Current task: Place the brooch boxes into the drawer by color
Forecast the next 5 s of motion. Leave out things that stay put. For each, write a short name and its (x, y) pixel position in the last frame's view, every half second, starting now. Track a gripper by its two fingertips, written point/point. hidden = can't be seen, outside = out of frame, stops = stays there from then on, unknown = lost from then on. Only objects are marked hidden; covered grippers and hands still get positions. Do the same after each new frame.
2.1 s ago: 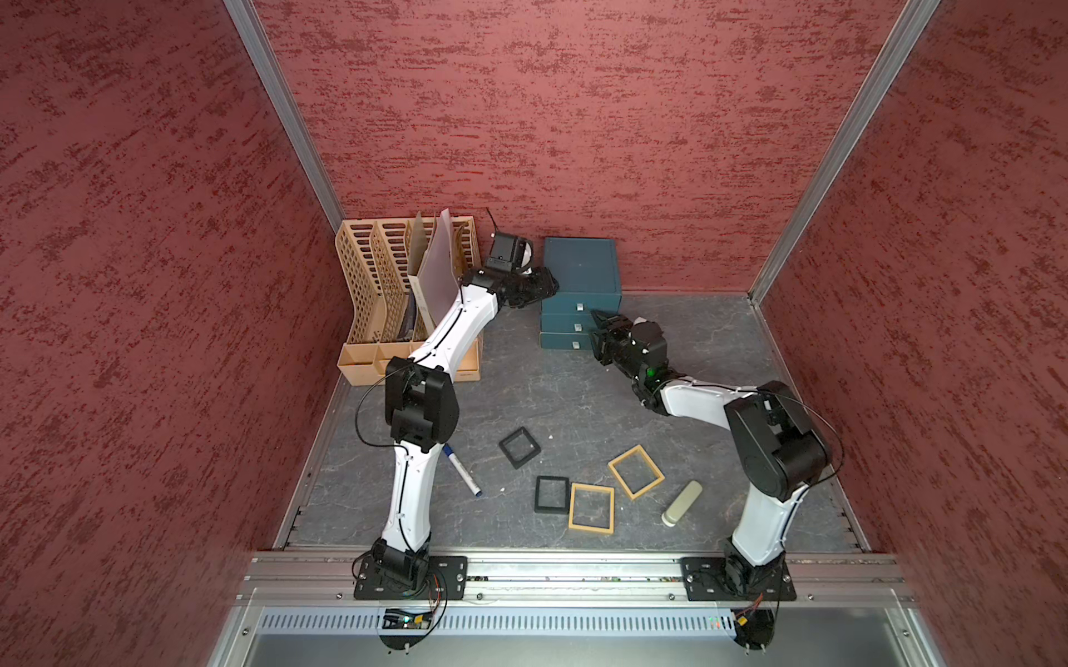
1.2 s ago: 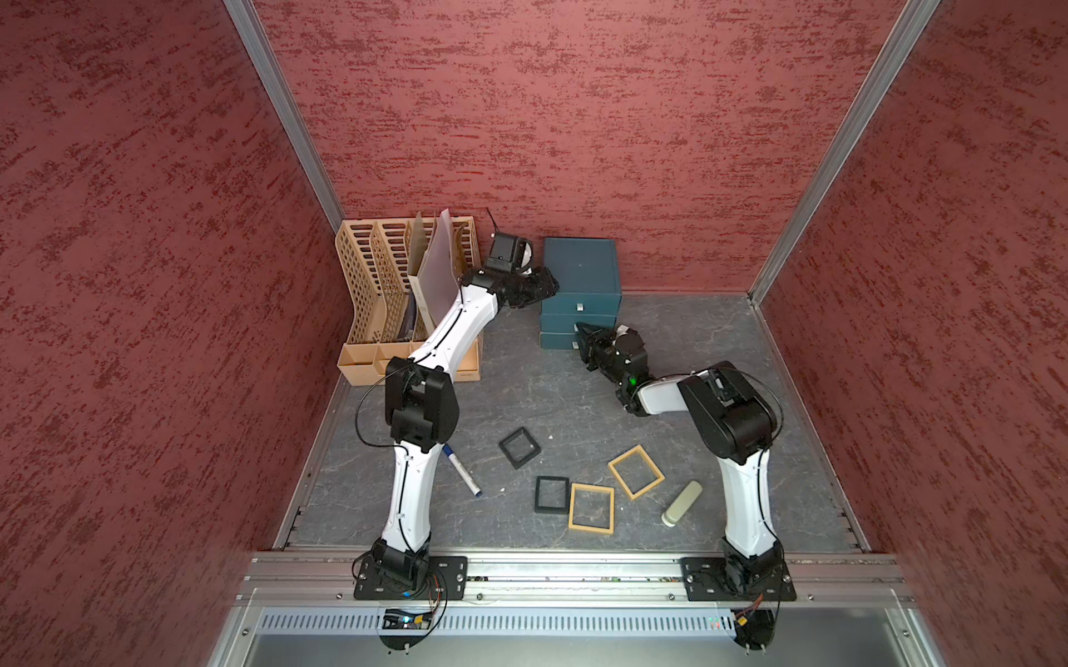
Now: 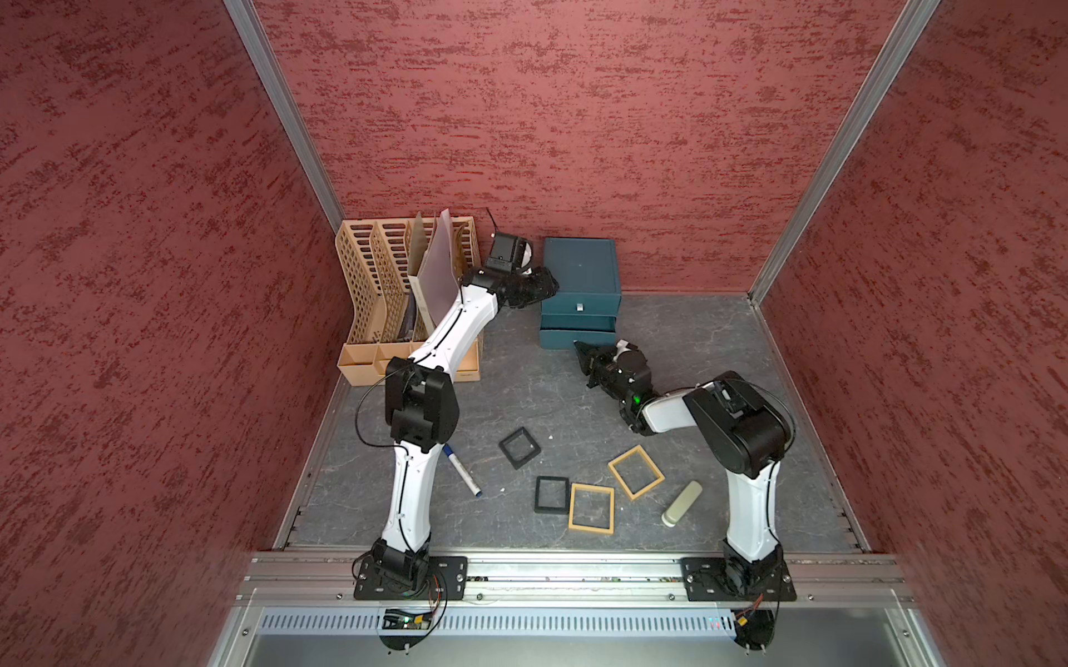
teal drawer: (577, 312) (577, 328) (577, 342) (578, 349) stops
robot's left gripper: (540, 294)/(559, 287) (540, 294)/(558, 287) (540, 294)/(558, 287) (540, 295)/(558, 288) (539, 295)/(558, 288) (538, 295)/(558, 288) (537, 296)/(559, 288) (532, 298)/(558, 288) (515, 299)/(546, 286) (491, 356)/(523, 340) (489, 437)/(529, 416)
robot's right gripper: (576, 344)/(576, 344) (575, 365)/(575, 366) (575, 376)/(574, 376) (579, 385)/(579, 385) (579, 379)/(578, 390) (580, 376)/(579, 394) (583, 372)/(582, 397) (587, 380)/(590, 408) (588, 382)/(594, 410) (595, 381)/(610, 405) (607, 385)/(624, 404)

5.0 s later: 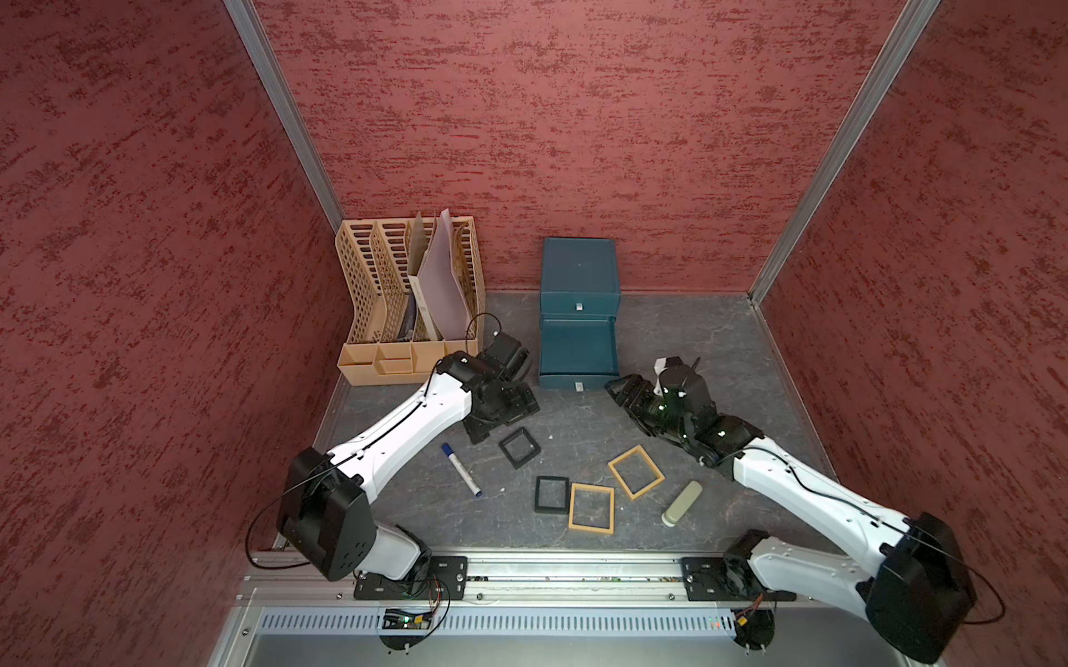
black square brooch box: (521, 447) (521, 447) (520, 447) (517, 449) (521, 432) (542, 378) (557, 343) (561, 351) (561, 359) stops
robot's left gripper: (489, 433)/(529, 412) (505, 458)/(542, 438) (508, 460)/(543, 438) (503, 467)/(534, 448) (504, 461)/(531, 446) (529, 383)/(561, 378) (543, 344)/(573, 346) (547, 351)/(576, 351) (545, 361)/(574, 361) (543, 357)/(577, 356) (546, 350)/(582, 348)

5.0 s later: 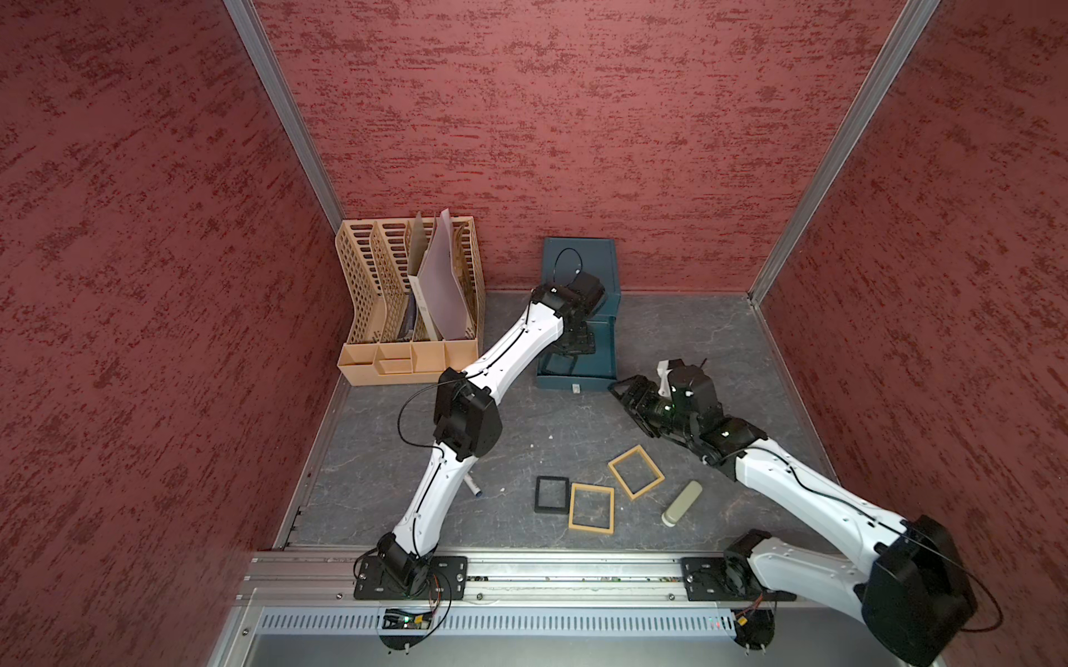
robot's left gripper: (545, 351)/(582, 349) (522, 341)/(559, 330) (472, 404)/(503, 384) (465, 421)/(495, 397) (464, 420)/(494, 396) (462, 420)/(493, 395) (461, 421)/(493, 394) (452, 419)/(485, 389) stops
robot's right gripper: (608, 387)/(624, 407) (591, 391)/(614, 402) (550, 452)/(577, 435) (544, 496)/(556, 453) (549, 501)/(552, 455) (550, 507)/(551, 461) (546, 511)/(548, 467) (551, 514)/(553, 471) (552, 522)/(553, 478) stops

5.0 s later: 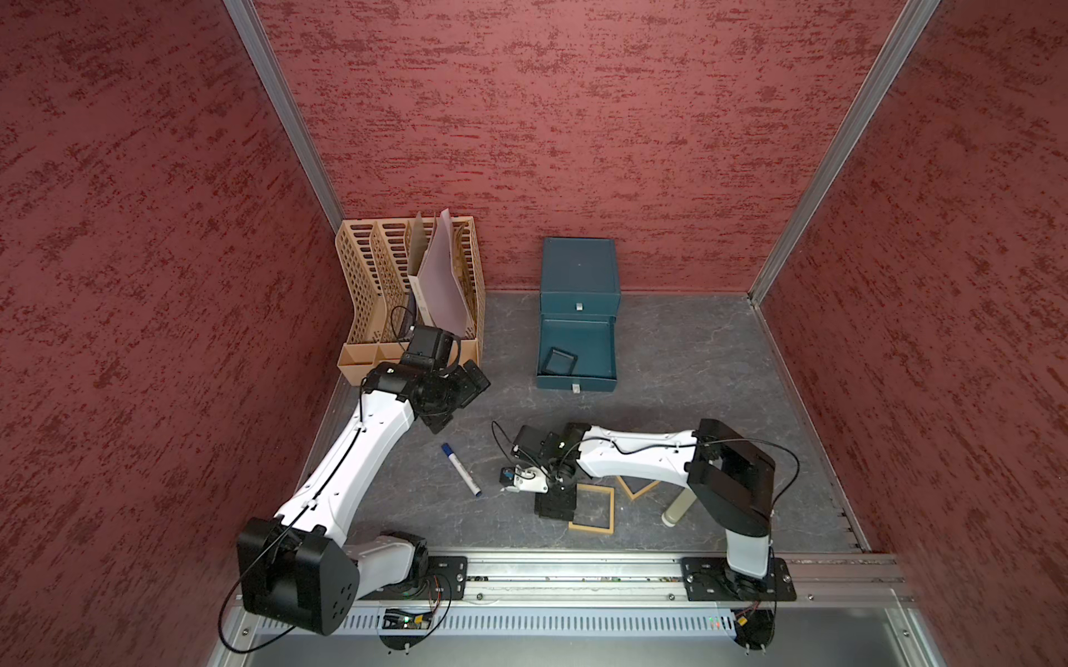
black square brooch box: (552, 497) (551, 494) (537, 474) (544, 400) (567, 353) (585, 333) (583, 333) (585, 340) stops
robot's left gripper: (452, 415)/(486, 385) (452, 415)/(486, 385) (458, 414)/(490, 384) (468, 410)/(501, 381) (486, 406)/(518, 378) (504, 397)/(529, 368) (514, 398)/(536, 368) stops
robot's right gripper: (552, 519)/(554, 482) (549, 511)/(553, 479) (529, 483)/(539, 451) (531, 404)/(554, 381) (556, 348)/(585, 341) (572, 333)/(600, 338) stops

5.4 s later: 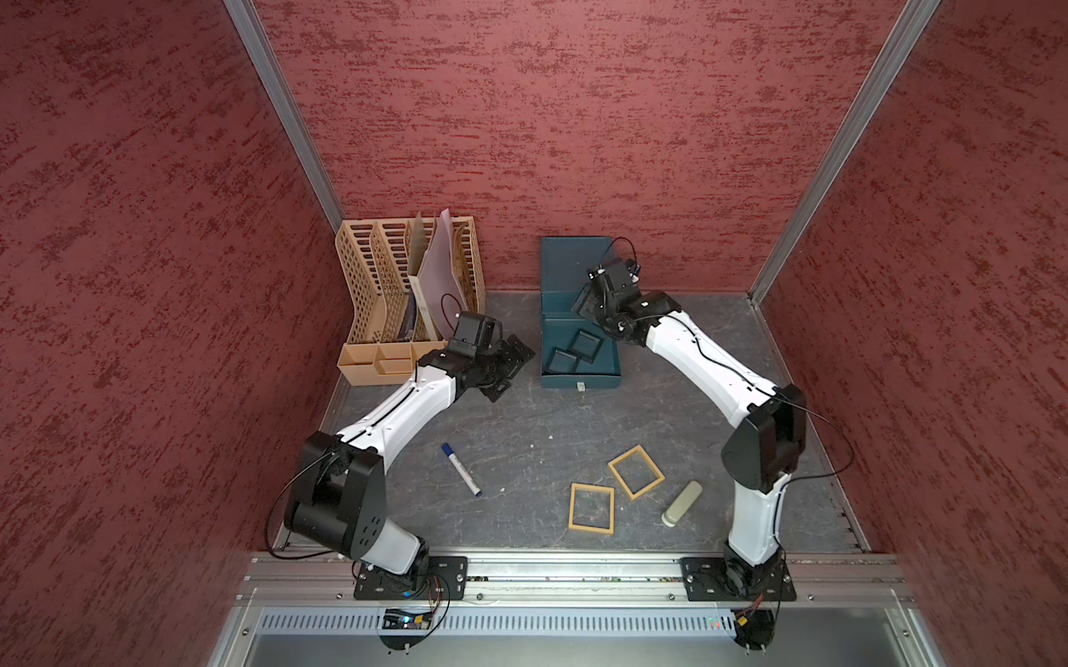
teal drawer: (581, 352) (581, 352) (581, 352) (581, 352) (581, 352) (581, 352) (581, 352) (581, 352) (581, 352) (578, 342) (577, 329)
black square brooch box: (562, 362) (562, 362) (562, 362) (562, 362) (562, 362) (562, 362) (562, 362) (562, 362) (562, 362) (561, 352) (561, 339)
robot's left gripper: (510, 383)/(533, 354) (507, 337)/(532, 311) (521, 313)/(543, 290) (525, 306)/(545, 284) stops
robot's right gripper: (582, 301)/(610, 317) (600, 335)/(622, 349) (594, 387)/(603, 399) (588, 402)/(591, 414) (582, 407)/(583, 420) (583, 402)/(583, 412) (582, 395)/(582, 403) (579, 385)/(579, 391) (580, 388)/(580, 388) (578, 376)/(578, 377) (577, 358)/(577, 358)

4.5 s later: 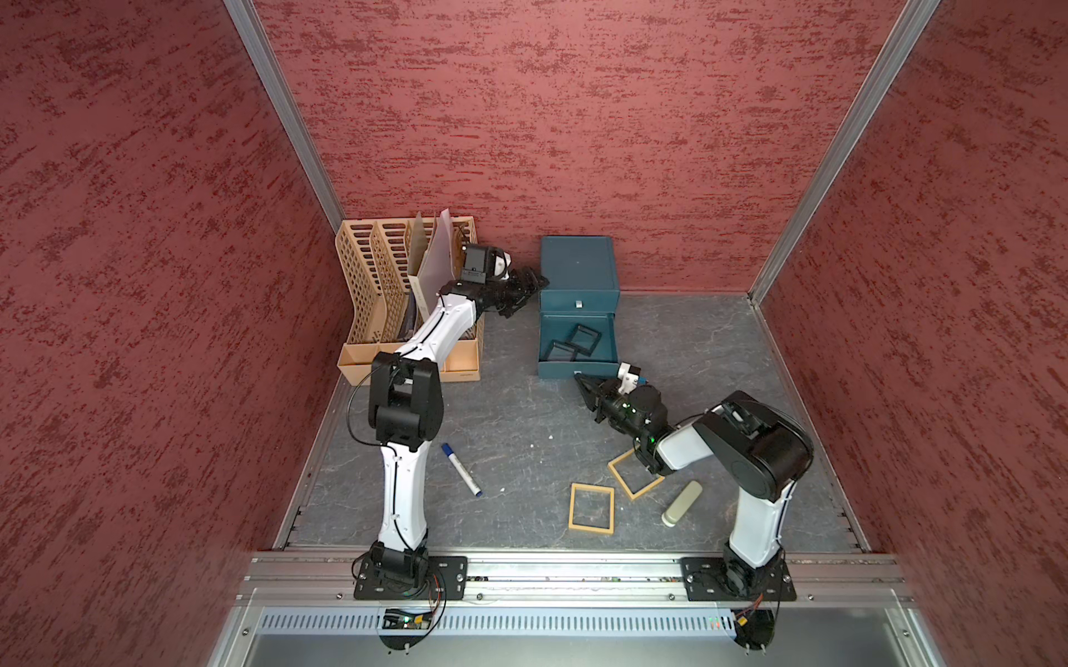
teal drawer: (577, 342) (577, 328) (577, 317) (577, 308) (577, 302) stops
black square brooch box: (561, 352) (561, 339) (562, 327) (562, 318) hidden hidden hidden hidden hidden hidden hidden
black square brooch box: (584, 339) (584, 327) (584, 317) (584, 310) hidden hidden hidden hidden hidden hidden hidden
robot's right gripper: (578, 375)/(578, 375) (577, 358)/(577, 358) (578, 343)/(578, 344) (578, 333)/(578, 333) (578, 327)/(578, 327) (578, 321)/(577, 326) (590, 329)/(589, 346) (592, 342)/(590, 359) (581, 346)/(580, 360) (578, 343)/(577, 352) (578, 336)/(577, 342)

